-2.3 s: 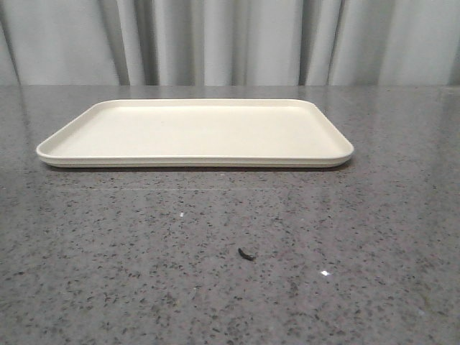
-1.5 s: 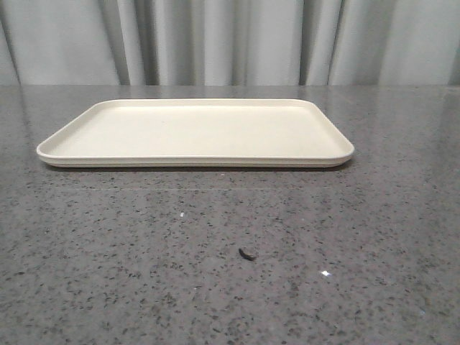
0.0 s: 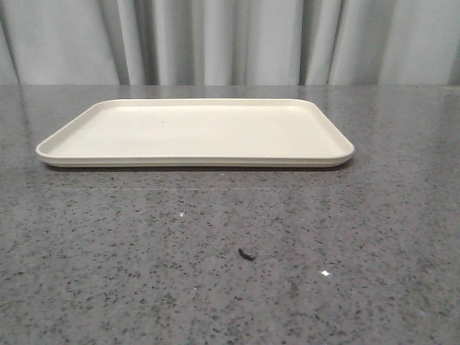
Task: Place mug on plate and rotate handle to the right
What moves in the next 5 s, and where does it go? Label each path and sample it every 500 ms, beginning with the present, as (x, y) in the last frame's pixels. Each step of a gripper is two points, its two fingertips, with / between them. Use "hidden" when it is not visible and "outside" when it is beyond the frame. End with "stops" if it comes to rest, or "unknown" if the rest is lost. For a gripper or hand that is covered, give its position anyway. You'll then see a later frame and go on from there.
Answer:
white smiley mug with black handle: hidden hidden hidden hidden hidden (188, 45) (191, 89) (190, 93) (190, 97) (190, 101) (190, 101)
left gripper: outside outside outside outside outside outside (155, 79)/(166, 78) (154, 83)/(167, 82) (151, 85)/(171, 83) (149, 86)/(175, 84) (149, 86)/(175, 84)

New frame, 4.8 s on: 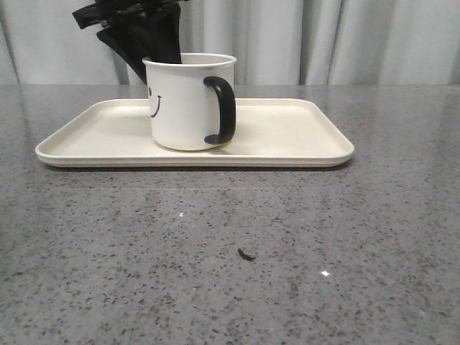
white smiley mug with black handle: (190, 101) (190, 101) (190, 101) (190, 101) (190, 101) (190, 101) (190, 101) (190, 101) (192, 90) (195, 45) (194, 3)
right gripper: outside outside outside outside outside outside (213, 34)/(244, 51) (200, 64)/(233, 78) (213, 73)/(227, 80) outside outside

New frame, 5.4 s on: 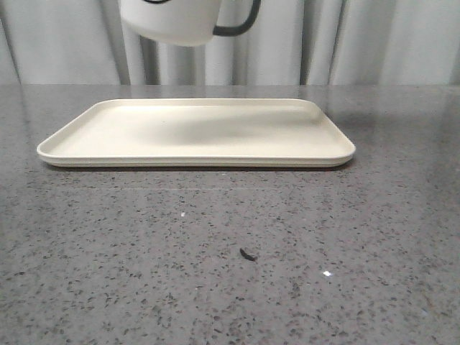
white smiley mug with black handle: (183, 7) (219, 59) (210, 91) (208, 101) (208, 105) (205, 106) stops
right gripper: outside (209, 34)/(217, 37) (203, 68)/(210, 70) (201, 79)/(209, 80) (201, 84)/(208, 86) (195, 83)/(206, 84) (190, 70)/(201, 71) (185, 52)/(195, 52) outside outside outside

